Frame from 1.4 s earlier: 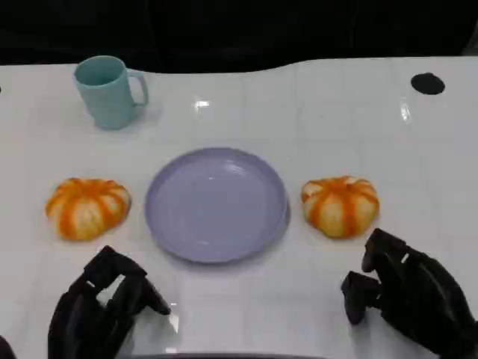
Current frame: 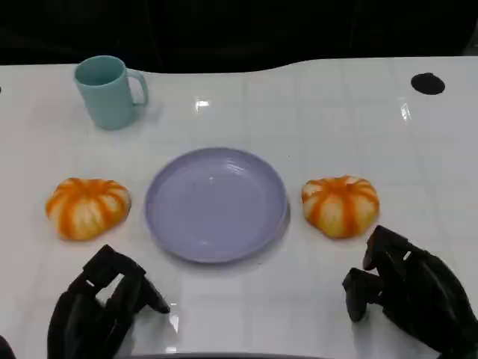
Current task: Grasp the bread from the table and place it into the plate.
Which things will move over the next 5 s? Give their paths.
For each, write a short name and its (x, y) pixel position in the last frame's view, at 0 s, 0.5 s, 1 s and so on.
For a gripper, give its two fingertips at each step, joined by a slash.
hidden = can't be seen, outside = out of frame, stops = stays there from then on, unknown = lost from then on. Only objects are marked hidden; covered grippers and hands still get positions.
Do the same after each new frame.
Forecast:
orange striped bread bun: (340, 206) (340, 206) (340, 206) (340, 206) (340, 206) (340, 206) (340, 207) (339, 203) (317, 165) (247, 156) (214, 176)
left gripper: (168, 311)/(145, 274) (171, 311)/(147, 273) (172, 310)/(148, 272) (172, 312)/(148, 274) (171, 315)/(147, 277) (171, 317)/(147, 279) (171, 318)/(147, 280) (172, 319)/(148, 282) (170, 318)/(146, 280) (173, 319)/(149, 282) (176, 325)/(152, 286)
right gripper: (356, 320)/(367, 268) (365, 272)/(345, 226) (370, 258)/(345, 182) (362, 254)/(338, 175) (351, 250)/(326, 177) (341, 245)/(315, 179) (335, 240)/(317, 186) (329, 231)/(320, 187) (307, 196)/(304, 150) (243, 193)/(231, 142) (212, 210)/(196, 164)

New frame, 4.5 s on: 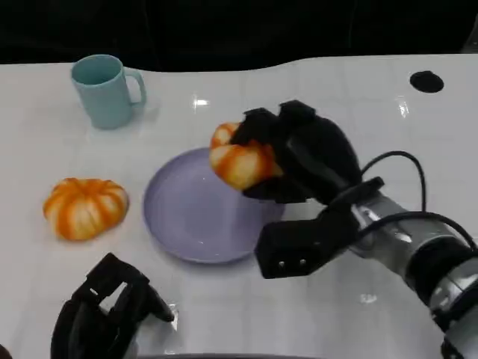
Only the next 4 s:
orange striped bread bun: (247, 156) (214, 176) (216, 193) (219, 210) (220, 217) stops
right gripper: (243, 193)/(231, 142) (212, 210)/(196, 164) (216, 214)/(191, 160) (220, 218)/(186, 156) (242, 229)/(212, 169) (276, 244)/(258, 194) (309, 259)/(305, 219) (334, 290)/(337, 248) (356, 325)/(366, 277)

